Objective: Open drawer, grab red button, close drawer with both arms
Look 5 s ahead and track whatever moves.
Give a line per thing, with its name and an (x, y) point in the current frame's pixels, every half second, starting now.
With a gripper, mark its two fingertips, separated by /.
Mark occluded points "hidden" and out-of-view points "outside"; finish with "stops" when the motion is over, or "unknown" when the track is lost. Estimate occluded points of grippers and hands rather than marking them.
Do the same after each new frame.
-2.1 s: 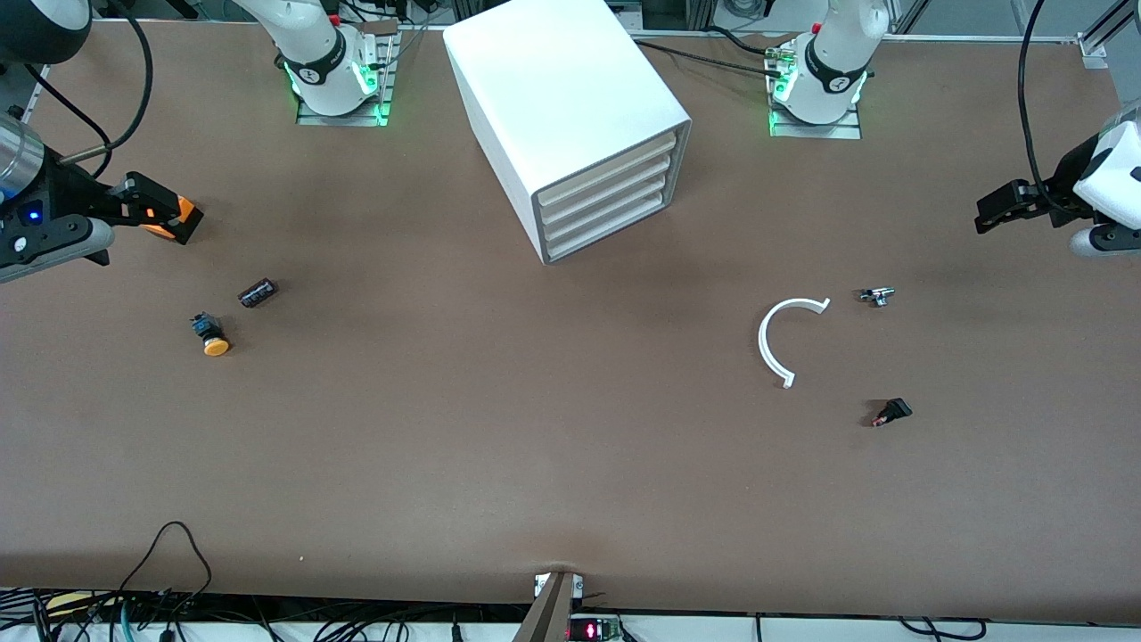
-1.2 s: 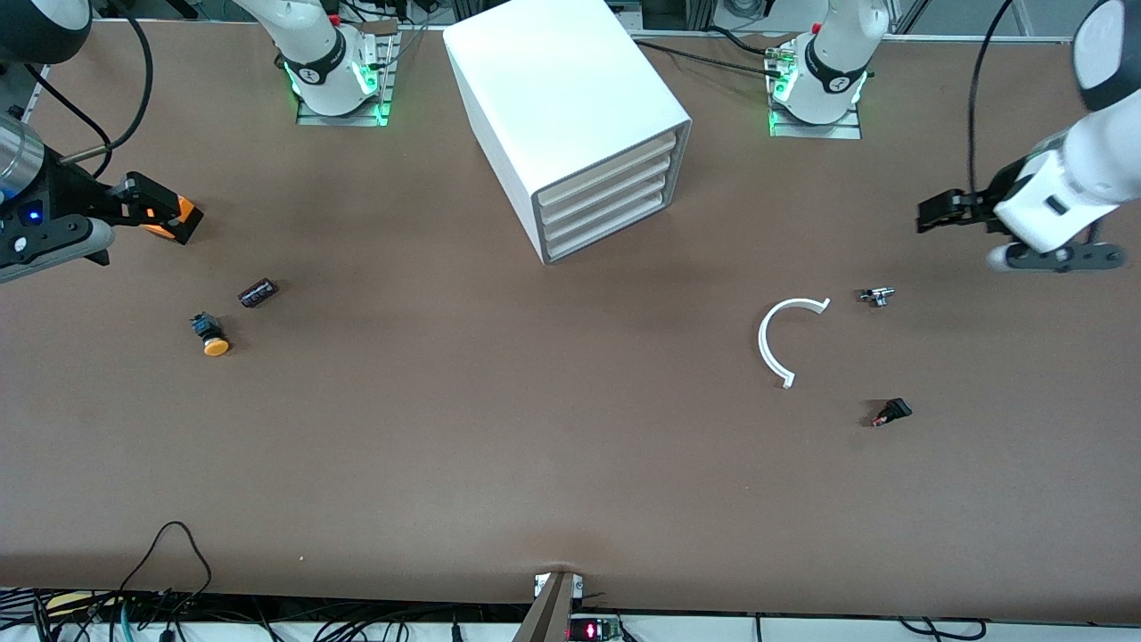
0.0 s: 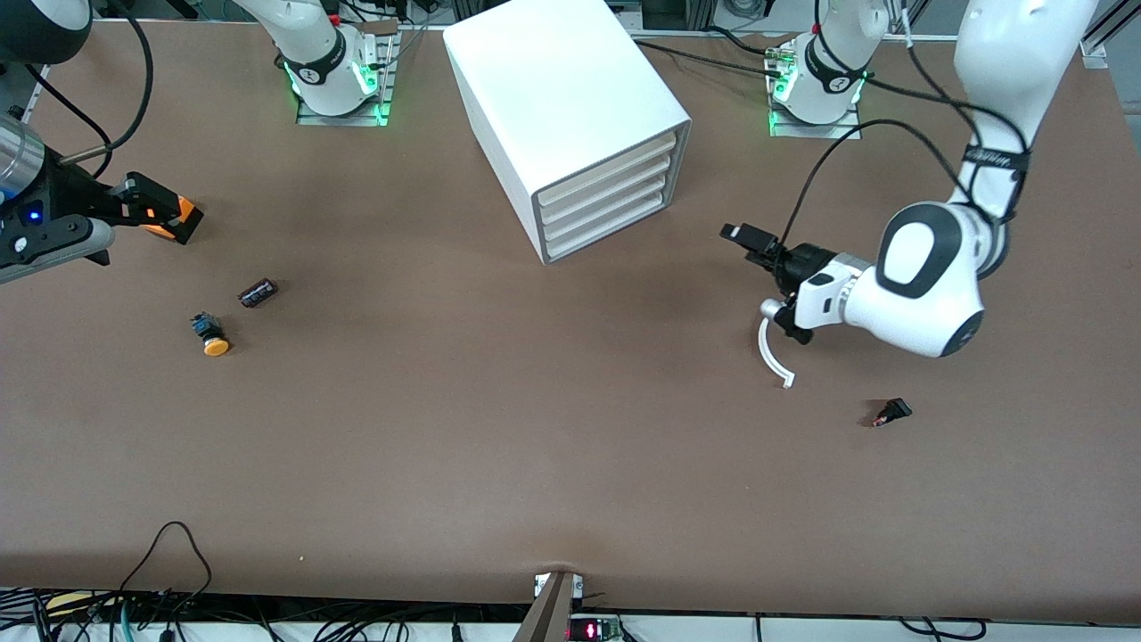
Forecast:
white drawer: (572, 123) (572, 123) (572, 123) (572, 123) (572, 123) (573, 125) (581, 140) (592, 160) (604, 180) (610, 191) (610, 191)
red push button: hidden hidden hidden hidden hidden hidden (583, 180) (595, 197) (607, 213) (613, 221) hidden
robot's left gripper: (722, 230)/(745, 252) (672, 223)/(673, 239) (613, 193)/(614, 205) (611, 188)/(612, 198) (605, 183)/(606, 187) (605, 184)/(606, 188) (616, 199)/(616, 203) (631, 222)/(631, 226) (643, 237)/(643, 241) (651, 246)/(652, 252) (701, 254)/(705, 269)
robot's right gripper: (109, 257)/(180, 234) (109, 257)/(180, 234) (109, 257)/(180, 234) (109, 257)/(180, 234) (109, 257)/(180, 234) (111, 259)/(181, 235) (137, 274)/(204, 249) (182, 288)/(242, 259) (318, 286)/(374, 258) (447, 279)/(505, 260) (547, 250)/(603, 240)

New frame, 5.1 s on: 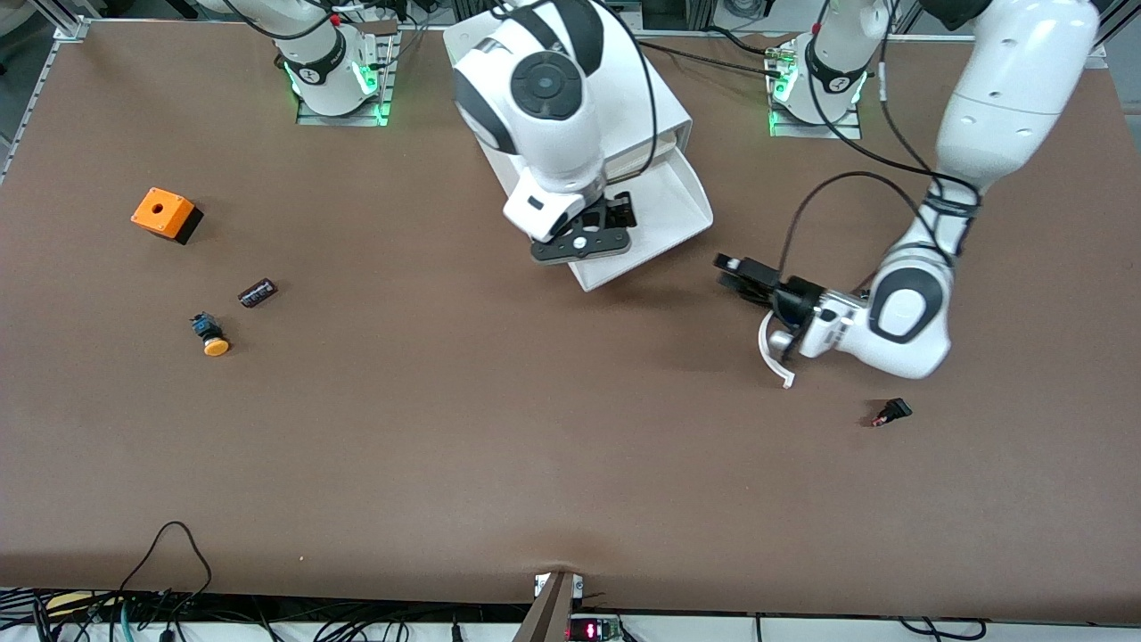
white drawer: (610, 191) (610, 191) (610, 191) (610, 191) (610, 191) (610, 191) (610, 191) (610, 191) (607, 186) (594, 163) (583, 144)
red push button: hidden (613, 221) hidden hidden hidden hidden hidden hidden hidden hidden (314, 269)
robot's left gripper: (713, 258)/(717, 274) (811, 282)/(824, 307) (880, 296)/(909, 325) (955, 309)/(1003, 335) (879, 296)/(921, 325) (787, 304)/(835, 321) (703, 294)/(752, 290) (664, 266)/(710, 247) (653, 256)/(696, 234) (633, 232)/(676, 211) (608, 207)/(652, 186)
robot's right gripper: (555, 246)/(612, 239) (588, 229)/(640, 227) (587, 235)/(634, 233) (598, 240)/(620, 240) (599, 248)/(618, 248) (524, 270)/(546, 267) (359, 307)/(379, 300) (296, 313)/(314, 304) (291, 293)/(306, 286) (300, 282)/(315, 275) (289, 288)/(321, 273)

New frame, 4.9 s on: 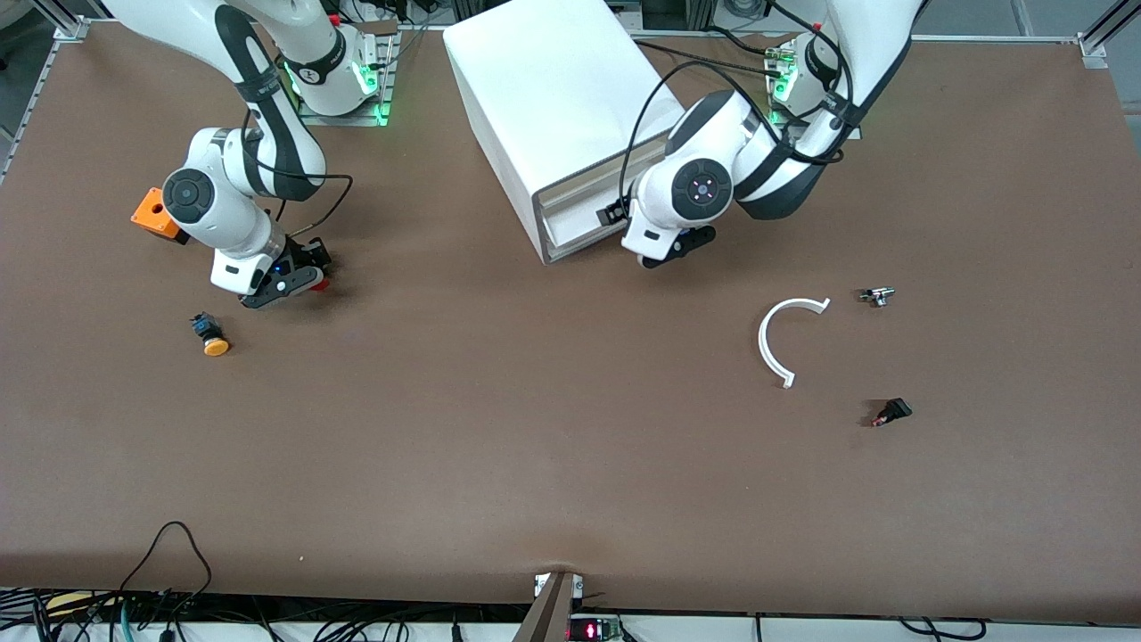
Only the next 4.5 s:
white drawer: (583, 144) (583, 144) (583, 144) (577, 133) (573, 125) stops
robot's left gripper: (611, 210)/(655, 189) (608, 207)/(652, 185) (634, 230)/(678, 210) (607, 224)/(649, 203) (592, 210)/(634, 189) (606, 233)/(650, 212) (673, 276)/(724, 260) (810, 271)/(871, 260) (908, 259)/(975, 258) (965, 247)/(1036, 248)
robot's right gripper: (293, 285)/(320, 272) (262, 294)/(308, 270) (191, 277)/(249, 244) (162, 263)/(225, 228) (135, 254)/(198, 221) (118, 255)/(181, 223) (116, 253)/(183, 225) (125, 245)/(194, 224) (119, 246)/(189, 225) (110, 259)/(182, 239)

